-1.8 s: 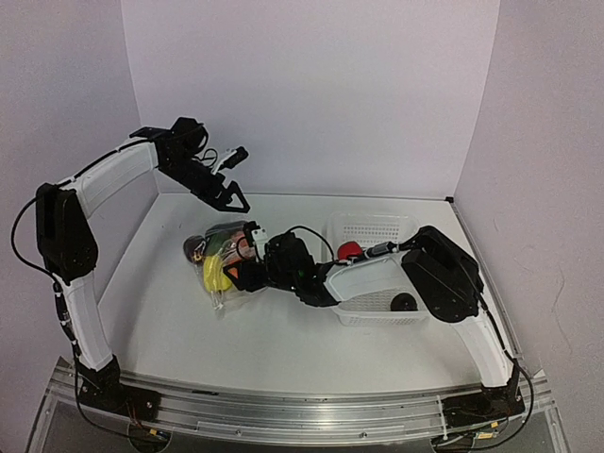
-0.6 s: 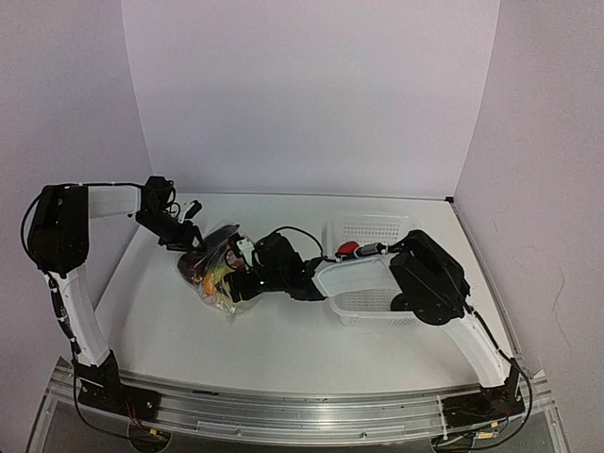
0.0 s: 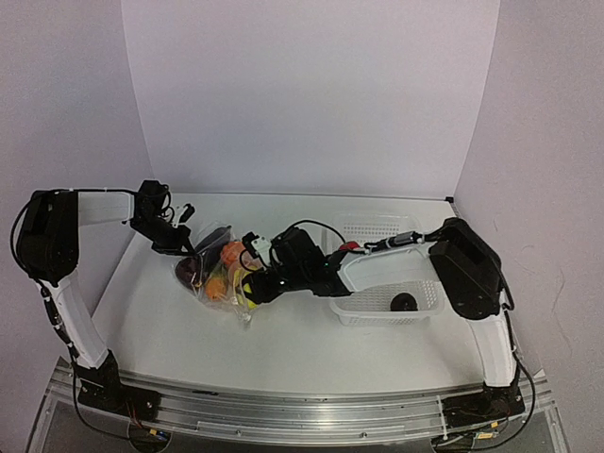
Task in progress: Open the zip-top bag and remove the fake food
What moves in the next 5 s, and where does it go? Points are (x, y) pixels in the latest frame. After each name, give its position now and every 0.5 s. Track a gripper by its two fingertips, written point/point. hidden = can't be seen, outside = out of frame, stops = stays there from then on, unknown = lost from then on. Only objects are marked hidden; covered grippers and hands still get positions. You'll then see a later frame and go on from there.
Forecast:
clear zip-top bag: (219, 271) (225, 270) (228, 270) (229, 270) (229, 270) (228, 270) (224, 269) (225, 270) (225, 270) (237, 276) (238, 277)
yellow bell pepper: (246, 287) (286, 260) (388, 237) (398, 258) (395, 264) (394, 264) (394, 264) hidden (394, 264) stops
pink peach: (244, 267) (236, 272) (237, 271) (239, 271) (240, 271) (241, 271) (237, 271) (236, 272) (248, 269) (302, 245) (360, 268)
dark purple eggplant: (213, 244) (202, 244) (201, 244) (200, 245) (200, 245) (200, 245) (201, 248) (202, 248) (206, 250) stops
robot's left gripper: (192, 254)/(192, 254) (182, 256)/(182, 256) (181, 258)/(181, 258) (182, 259)/(182, 259) (182, 259)/(182, 259) (182, 259)/(182, 259) (183, 259)/(183, 259) (185, 260)/(185, 260) (185, 260)/(185, 260) stops
robot's right gripper: (240, 288)/(255, 279) (278, 258)/(297, 254) (381, 228)/(403, 230) (378, 231)/(411, 232) (275, 260)/(290, 256) (265, 275)/(274, 272) (231, 273)/(253, 262) (228, 286)/(246, 276) (242, 285)/(258, 273) (295, 258)/(313, 249) (348, 276)/(376, 275)

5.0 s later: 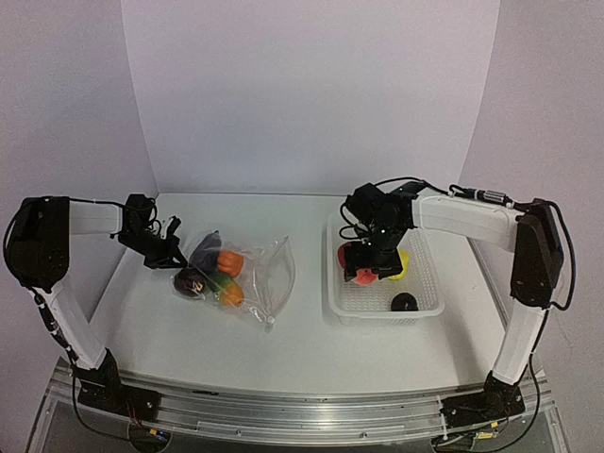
clear zip-top bag: (238, 277) (238, 277) (237, 277) (230, 279) (226, 284) (230, 284) (234, 273) stops
pink peach: (364, 270) (356, 295) stops
green and orange mango: (226, 289) (227, 289) (228, 289) (226, 291) (226, 294) (241, 291) (305, 245) (377, 261) (369, 276) stops
round dark red fruit: (189, 282) (189, 283) (189, 283) (188, 284) (189, 287) (188, 286) (190, 287) (190, 287) (190, 287) (190, 287) (199, 289)
robot's right gripper: (346, 278)/(377, 277) (321, 257)/(351, 250) (272, 278)/(282, 273) (233, 289)/(248, 280) (218, 302)/(235, 291) (238, 297)/(252, 287) (301, 252)/(318, 246) (362, 260)/(385, 262) (332, 233)/(363, 229) (263, 263)/(279, 264) (233, 256)/(255, 263)

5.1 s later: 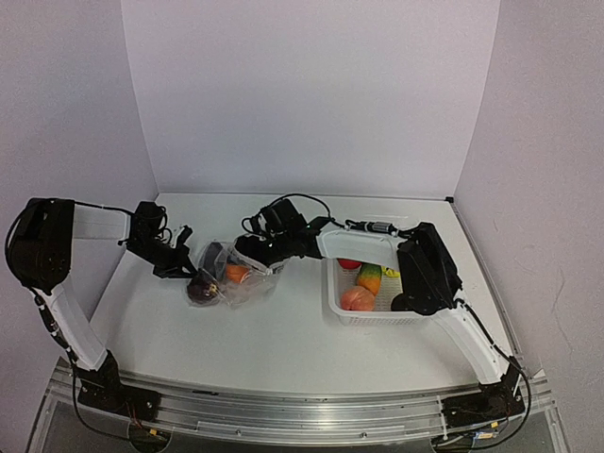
clear zip-top bag: (234, 274) (236, 275) (237, 276) (239, 271) (236, 269) (236, 269) (237, 270) (240, 273) (247, 276) (247, 279) (247, 281)
small orange pumpkin: (238, 270) (241, 267) (245, 264) (242, 261) (241, 258) (243, 256) (248, 257) (255, 268) (258, 277) (260, 289) (260, 292)
dark purple eggplant: (212, 263) (215, 264) (218, 265) (217, 264) (215, 264) (216, 265) (220, 264) (224, 262) (234, 262) stops
round dark red fruit: (202, 290) (204, 290) (205, 290) (209, 289) (213, 288) (219, 289) (220, 288) (210, 288) stops
robot's left gripper: (196, 275)/(196, 275) (200, 276)/(200, 276) (198, 275)/(198, 275) (200, 276)/(200, 276) (204, 278)/(204, 278) (210, 281)/(210, 281) (204, 279)/(204, 279) (201, 268)/(201, 268) (207, 266)/(207, 266) stops
robot's right gripper: (229, 262)/(253, 268) (233, 274)/(249, 277) (245, 271)/(258, 272) (237, 246)/(258, 253) (230, 252)/(250, 256) (227, 252)/(250, 254) (238, 252)/(248, 251) (251, 257)/(261, 257) (261, 266)/(270, 269) (258, 278)/(272, 279) (254, 291)/(279, 288)

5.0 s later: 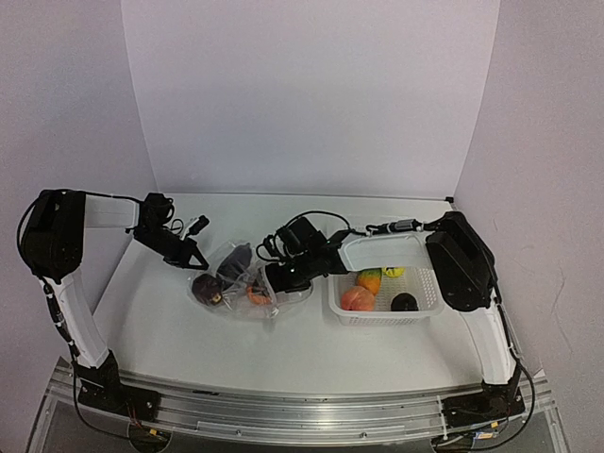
clear zip-top bag: (247, 281) (246, 280) (244, 281) (241, 281) (238, 281) (235, 284) (234, 286) (235, 286) (236, 285) (239, 285) (242, 284)
small orange pumpkin: (260, 293) (260, 291) (252, 294) (250, 294) (248, 293) (246, 295) (242, 295) (244, 296) (263, 296) (304, 286) (364, 268)
robot's right gripper: (254, 291)/(279, 288) (253, 279)/(277, 284) (253, 290)/(270, 293) (255, 291)/(269, 291) (242, 278)/(254, 271) (237, 287)/(246, 277) (232, 292)/(237, 279) (234, 281)/(234, 280) (257, 282)/(257, 281) (276, 268)/(276, 268) (355, 223)/(356, 223)

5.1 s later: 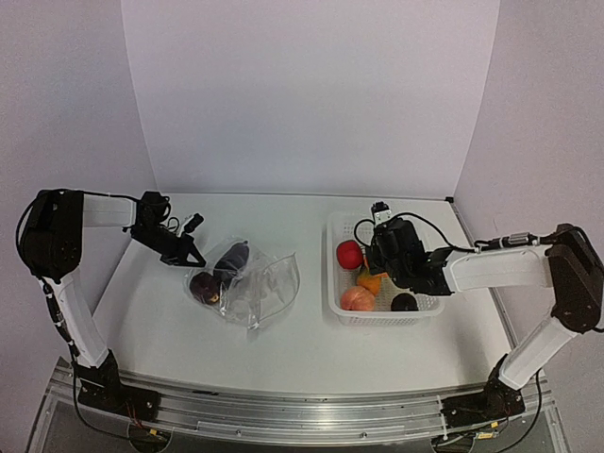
clear zip-top bag: (243, 284) (244, 283) (243, 283) (238, 287) (232, 285) (228, 282) (228, 282) (230, 283) (234, 279) (244, 277) (249, 278)
small orange pumpkin: (380, 263) (390, 272) (397, 278) (395, 279) (395, 279) (395, 279) (395, 279) hidden hidden (395, 279) (395, 279)
dark purple eggplant: (231, 263) (230, 266) (229, 269) (226, 271) (220, 270) (217, 268) (218, 267) (222, 268) (233, 269) (249, 274) (252, 277)
round dark red fruit: (205, 288) (208, 291) (209, 294) (209, 296) (211, 297) (214, 296) (217, 296) (223, 296) (220, 293) (224, 292) (228, 293)
robot's left gripper: (203, 264)/(203, 264) (203, 270)/(203, 270) (202, 274)/(202, 274) (204, 279)/(204, 279) (206, 281)/(206, 281) (207, 286)/(207, 286) (211, 285)/(211, 285) (216, 288)/(216, 288) (207, 277)/(208, 277) (212, 270)/(212, 270) (212, 271)/(212, 271)
robot's right gripper: (378, 243)/(378, 243) (362, 228)/(384, 222) (282, 274)/(291, 272) (237, 295)/(252, 293) (227, 279)/(249, 280) (218, 261)/(239, 263) (218, 277)/(239, 277) (216, 272)/(234, 270) (228, 272)/(245, 271) (252, 282)/(267, 279) (255, 280)/(270, 276)

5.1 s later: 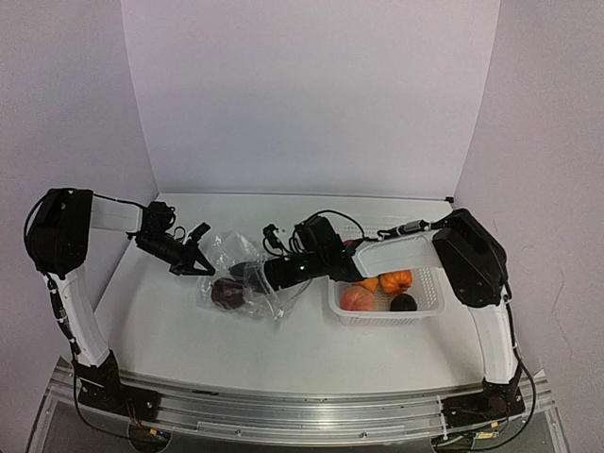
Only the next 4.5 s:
clear zip-top bag: (249, 278) (244, 281) (240, 282) (240, 282) (241, 281) (240, 269) (243, 266) (244, 267) (240, 268) (234, 269)
pink peach: (357, 300) (357, 300) (363, 300) (374, 301) (364, 301) stops
small orange pumpkin: (395, 279) (395, 279) (399, 280) (408, 282) stops
dark purple eggplant: (252, 277) (253, 282) (254, 287) (257, 285) (260, 284) (280, 257) (342, 244) (380, 258) (385, 270) (385, 270)
round dark red fruit: (227, 293) (223, 294) (220, 294) (221, 293) (221, 292) (221, 277) (219, 271) stops
robot's left gripper: (212, 272)/(212, 272) (210, 277)/(210, 277) (205, 272)/(205, 272) (206, 277)/(206, 277) (205, 274)/(205, 274) (194, 262)/(194, 262) stops
robot's right gripper: (254, 280)/(269, 276) (251, 291)/(266, 287) (254, 301)/(273, 293) (253, 289)/(272, 283) (256, 287)/(267, 284) (271, 254)/(284, 252) (341, 238)/(359, 240) (365, 252)/(398, 252) (288, 248)/(309, 240) (263, 262)/(276, 255)

